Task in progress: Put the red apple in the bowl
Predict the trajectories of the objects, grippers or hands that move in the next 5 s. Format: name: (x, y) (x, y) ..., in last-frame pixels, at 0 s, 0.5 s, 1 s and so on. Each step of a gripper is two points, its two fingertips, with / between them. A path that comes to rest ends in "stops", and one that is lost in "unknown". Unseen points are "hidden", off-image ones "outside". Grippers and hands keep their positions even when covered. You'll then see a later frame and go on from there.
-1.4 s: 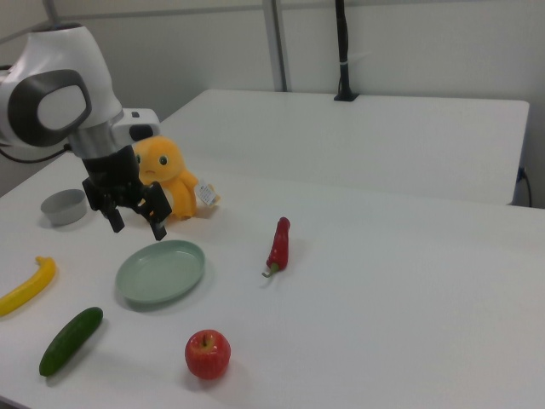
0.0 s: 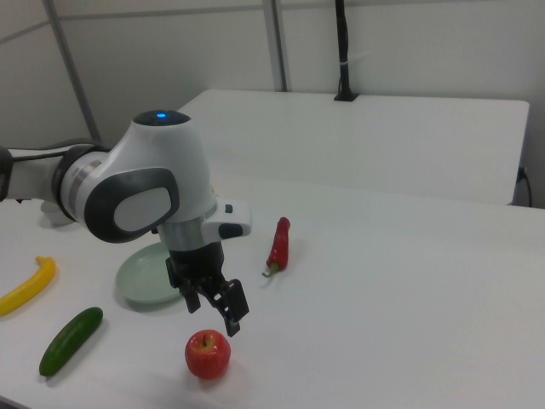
red apple: (208, 354) (208, 354) (207, 354) (205, 354) (205, 352) (207, 347) (222, 304) (185, 265) (139, 228) (102, 199) (86, 193)
gripper: (233, 332)/(197, 311) (235, 342)/(198, 323) (228, 347)/(192, 330) (223, 353)/(187, 336) (220, 360)/(189, 347) (222, 356)/(191, 343) (236, 314)/(208, 300) (203, 257)/(178, 243) (134, 224)/(111, 212) (106, 204)/(84, 193) (88, 186)/(64, 180)

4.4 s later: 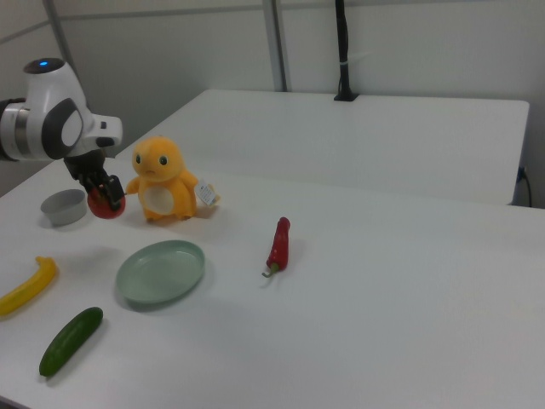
red apple: (106, 201) (91, 195) (75, 188) (62, 185) (61, 194) (59, 200) stops
gripper: (115, 209)/(94, 197) (89, 190)/(66, 183) (72, 181)/(49, 176) (70, 187)/(47, 183) (67, 195)/(44, 192) (68, 191)/(40, 187) (70, 186)/(42, 181) (89, 159)/(62, 153) (94, 187)/(68, 182) (96, 205)/(66, 203) (141, 208)/(111, 200)

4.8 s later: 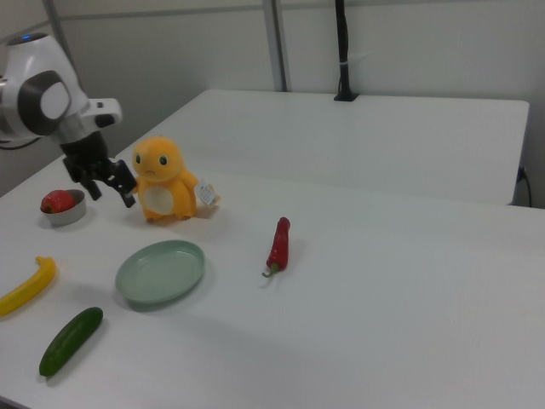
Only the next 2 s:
gripper: (129, 205)/(98, 199) (149, 214)/(120, 203) (166, 219)/(137, 205) (173, 218)/(144, 203) (172, 217)/(142, 203)

